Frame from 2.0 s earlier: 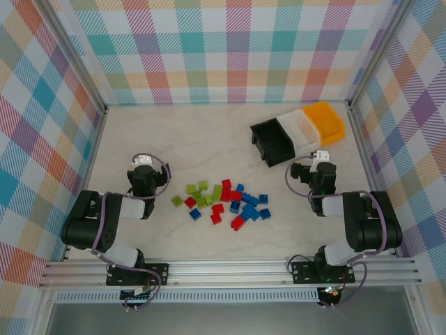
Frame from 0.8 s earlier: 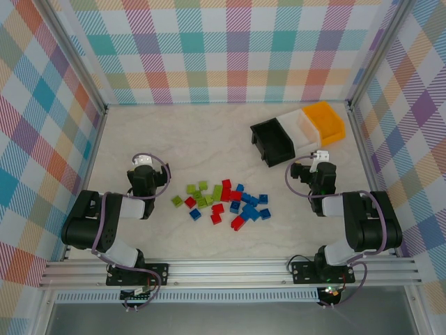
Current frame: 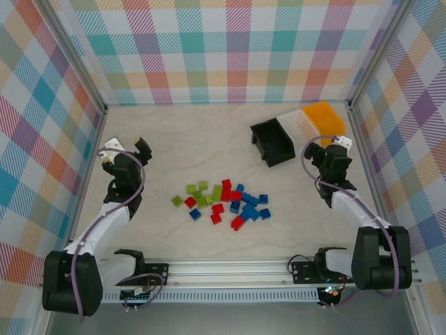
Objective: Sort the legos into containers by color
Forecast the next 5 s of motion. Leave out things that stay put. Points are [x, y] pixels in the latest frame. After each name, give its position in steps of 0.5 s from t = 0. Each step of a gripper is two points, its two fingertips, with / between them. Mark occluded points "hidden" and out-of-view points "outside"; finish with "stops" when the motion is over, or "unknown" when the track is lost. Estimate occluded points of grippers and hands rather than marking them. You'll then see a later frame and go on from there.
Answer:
black bin: [272, 142] [272, 142] [272, 142] [252, 145] [225, 149] [223, 149] [220, 149] [216, 148] [210, 147] [203, 145] [203, 145]
white bin: [298, 132] [298, 132] [298, 132] [279, 137] [254, 143] [251, 144] [248, 144] [245, 145] [240, 145] [233, 142] [233, 142]
orange bin: [324, 123] [324, 123] [324, 123] [306, 130] [283, 138] [280, 139] [278, 140] [275, 143] [270, 143] [263, 140] [263, 140]
robot's left gripper: [113, 155]/[136, 141] [118, 164]/[133, 142] [147, 169]/[165, 152] [155, 173]/[174, 157] [166, 163]/[182, 149] [200, 143]/[214, 138] [203, 147]/[209, 146] [199, 145]/[201, 145] [191, 142]/[193, 143] [179, 134]/[194, 134] [171, 148]/[190, 140]
robot's right gripper: [315, 145]/[338, 155] [295, 137]/[316, 148] [254, 137]/[274, 142] [219, 140]/[240, 143] [207, 137]/[227, 141] [259, 146]/[279, 153] [266, 149]/[286, 157] [271, 150]/[291, 158] [277, 147]/[296, 156] [268, 145]/[287, 152] [268, 135]/[286, 143]

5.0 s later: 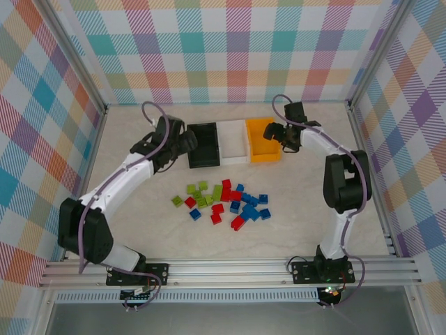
blue lego brick: [235, 207] [235, 207] [235, 207] hidden [235, 207] hidden hidden hidden hidden [257, 139] [257, 139]
robot's left gripper: [171, 147]/[190, 139] [171, 164]/[191, 156] [166, 173]/[188, 163] [166, 176]/[188, 166] [165, 180]/[188, 170] [165, 180]/[188, 170] [167, 180]/[190, 170] [169, 189]/[191, 179] [181, 210]/[203, 207] [180, 221]/[198, 221] [187, 211]/[202, 213]
robot's right gripper: [268, 135]/[286, 143] [258, 140]/[275, 146] [245, 171]/[262, 172] [228, 209]/[245, 204] [227, 207]/[241, 202] [231, 206]/[239, 203] [251, 157]/[260, 157] [248, 140]/[263, 141] [249, 148]/[269, 150] [250, 153]/[269, 155] [251, 152]/[271, 154]

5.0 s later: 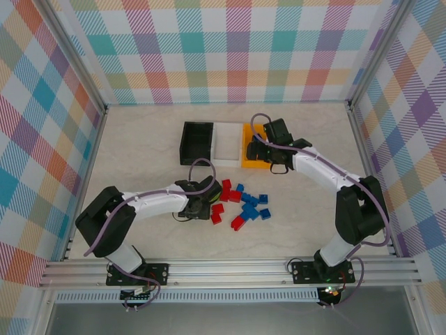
blue lego brick: [195, 214] hidden hidden [268, 169] [306, 211] [309, 215] [309, 215] [309, 216] hidden [257, 144] [257, 146]
robot's left gripper: [188, 211]/[202, 213] [192, 209]/[201, 210] [239, 152]/[247, 152] [248, 139]/[263, 138] [233, 145]/[255, 142] [204, 185]/[226, 182] [203, 187]/[225, 183] [201, 187]/[223, 183] [198, 186]/[221, 182] [189, 190]/[214, 186] [183, 191]/[208, 187]
robot's right gripper: [251, 152]/[271, 154] [256, 151]/[276, 153] [277, 152]/[297, 159] [280, 161]/[300, 168] [277, 170]/[296, 176] [286, 190]/[307, 199] [299, 209]/[314, 219] [303, 213]/[313, 220] [291, 183]/[296, 185] [255, 140]/[263, 142] [254, 157]/[271, 160]

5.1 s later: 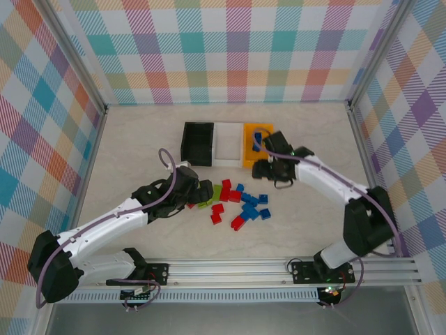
blue lego brick: [265, 214] [265, 214] hidden hidden hidden hidden [266, 158] hidden hidden hidden hidden
robot's left gripper: [182, 191]/[207, 187] [181, 192]/[206, 187] [180, 193]/[204, 189] [179, 193]/[204, 189] [178, 193]/[203, 188] [168, 195]/[192, 188] [166, 201]/[185, 192] [170, 203]/[181, 197] [173, 193]/[179, 189] [189, 138]/[196, 135] [184, 145]/[203, 138]
robot's right gripper: [258, 173]/[274, 175] [259, 216]/[274, 214] [260, 219]/[274, 217] [260, 217]/[269, 215] [260, 178]/[267, 178] [254, 141]/[261, 141] [251, 142]/[264, 143] [252, 149]/[265, 150] [253, 151]/[266, 152] [256, 159]/[269, 161] [251, 169]/[266, 171]

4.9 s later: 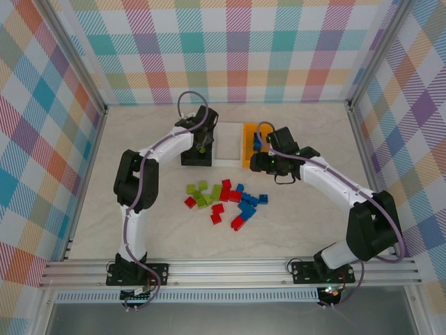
red lego brick: [238, 223] [238, 223] hidden hidden hidden hidden hidden [228, 150] stops
robot's left gripper: [186, 143]/[202, 137] [185, 157]/[209, 148] [163, 186]/[188, 177] [154, 189]/[178, 178] [155, 190]/[179, 179] [159, 192]/[183, 182] [166, 200]/[189, 190] [186, 214]/[209, 212] [205, 217]/[225, 222] [209, 217]/[219, 220] [209, 205]/[218, 208]
robot's right gripper: [253, 165]/[269, 167] [232, 197]/[247, 193] [230, 226]/[243, 218] [226, 231]/[236, 223] [229, 231]/[237, 224] [225, 158]/[235, 155] [221, 143]/[231, 141] [224, 144]/[240, 143] [237, 155]/[253, 154] [242, 148]/[259, 148] [248, 149]/[264, 150]

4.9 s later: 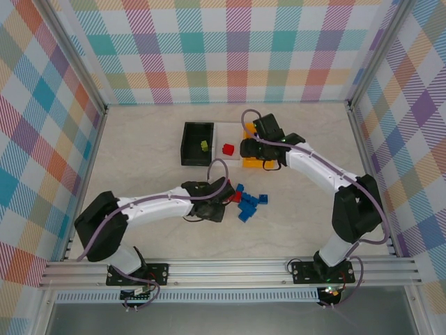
red lego brick: hidden [217, 207] [217, 207] [217, 207] hidden hidden hidden hidden hidden [222, 155] [222, 155]
robot's left gripper: [208, 211]/[218, 213] [219, 152]/[228, 152] [224, 143]/[240, 143] [198, 152]/[223, 149] [156, 181]/[183, 173] [155, 184]/[182, 176] [156, 184]/[182, 177] [153, 187]/[179, 178] [160, 198]/[185, 191] [177, 205]/[193, 201] [174, 211]/[192, 206]
robot's right gripper: [246, 149]/[262, 150] [257, 149]/[273, 151] [259, 156]/[276, 159] [230, 188]/[246, 184] [211, 212]/[228, 207] [211, 209]/[226, 204] [214, 209]/[224, 205] [216, 159]/[227, 157] [218, 141]/[234, 140] [227, 147]/[244, 147] [231, 157]/[248, 157]

